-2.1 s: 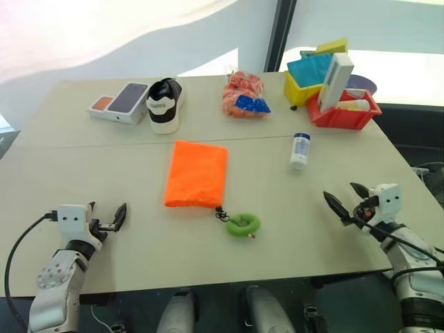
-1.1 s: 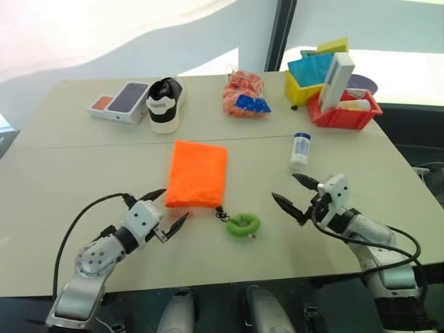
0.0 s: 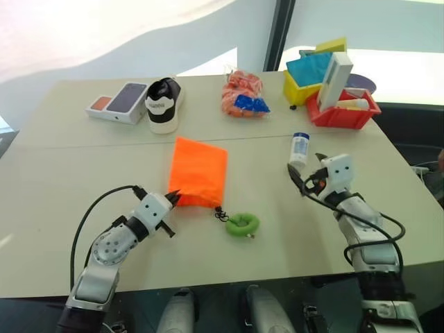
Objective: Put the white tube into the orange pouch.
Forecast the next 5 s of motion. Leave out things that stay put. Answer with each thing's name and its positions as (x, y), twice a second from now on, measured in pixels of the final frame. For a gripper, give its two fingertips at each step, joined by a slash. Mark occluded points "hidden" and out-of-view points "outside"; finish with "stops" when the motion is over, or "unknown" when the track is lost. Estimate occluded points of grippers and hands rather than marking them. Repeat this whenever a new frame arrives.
white tube with blue cap: (300, 151) (300, 151) (297, 149) (277, 159) (229, 221) (224, 203) (220, 185) hidden hidden hidden hidden
green ring: (243, 225) (243, 225) (243, 225) (243, 224) (242, 222) (239, 217) (236, 212) (236, 210) (236, 207) (236, 207) (241, 208)
left gripper: (180, 190)/(182, 194) (180, 189)/(182, 194) (180, 190)/(182, 194) (181, 190)/(183, 193) (184, 189)/(187, 192) (190, 188)/(194, 191) (197, 188)/(200, 189) (198, 193)/(201, 194) (192, 193)/(195, 195) (170, 185)/(173, 187) (160, 188)/(162, 191)
right gripper: (287, 164)/(315, 153) (282, 151)/(310, 146) (288, 153)/(306, 149) (272, 166)/(287, 160) (230, 234)/(241, 217) (221, 213)/(232, 199) (212, 191)/(223, 180) (203, 192)/(215, 182) (201, 199)/(213, 184) (216, 218)/(228, 195) (234, 215)/(238, 207)

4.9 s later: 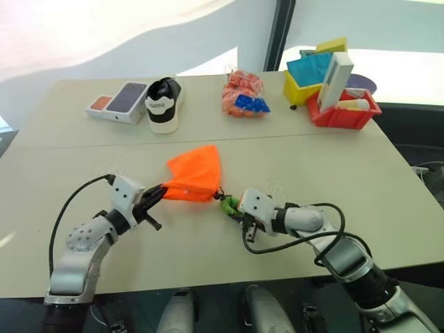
green ring: (237, 207) (244, 205) (249, 202) (253, 198) (251, 198) (248, 199) (245, 201) (242, 203) (242, 203) (240, 203) (239, 194)
left gripper: (166, 185)/(169, 188) (175, 189)/(177, 197) (193, 189)/(194, 204) (212, 190)/(212, 212) (222, 194)/(220, 214) (225, 195)/(222, 214) (226, 200)/(223, 217) (226, 200)/(222, 216) (212, 200)/(209, 222) (213, 188)/(215, 210) (210, 183)/(210, 204)
right gripper: (229, 214)/(234, 206) (239, 212)/(243, 205) (245, 208)/(250, 202) (251, 205)/(257, 198) (249, 205)/(254, 199) (246, 207)/(252, 200) (244, 209)/(250, 202) (241, 212)/(247, 205) (241, 212)/(247, 205) (239, 211)/(245, 204) (237, 201)/(243, 194)

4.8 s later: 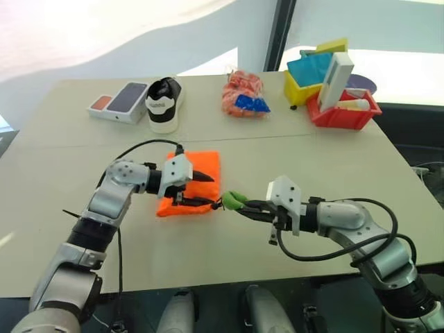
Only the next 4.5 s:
green ring: (236, 201) (245, 183) (244, 184) (240, 179) (236, 167) (236, 166) (236, 165) (236, 164) (254, 175) (244, 200)
left gripper: (215, 180)/(216, 203) (201, 186)/(201, 206) (206, 177)/(210, 198) (198, 173)/(208, 193) (190, 172)/(203, 190) (206, 169)/(220, 186) (211, 166)/(225, 180) (217, 169)/(223, 175) (196, 194)/(200, 198) (165, 211)/(177, 226)
right gripper: (235, 210)/(241, 203) (240, 187)/(245, 182) (238, 184)/(242, 180) (235, 175)/(238, 172) (232, 162)/(235, 160) (232, 159)/(234, 157) (232, 159)/(234, 156) (231, 158)/(234, 156) (251, 171)/(254, 168) (249, 205)/(256, 194)

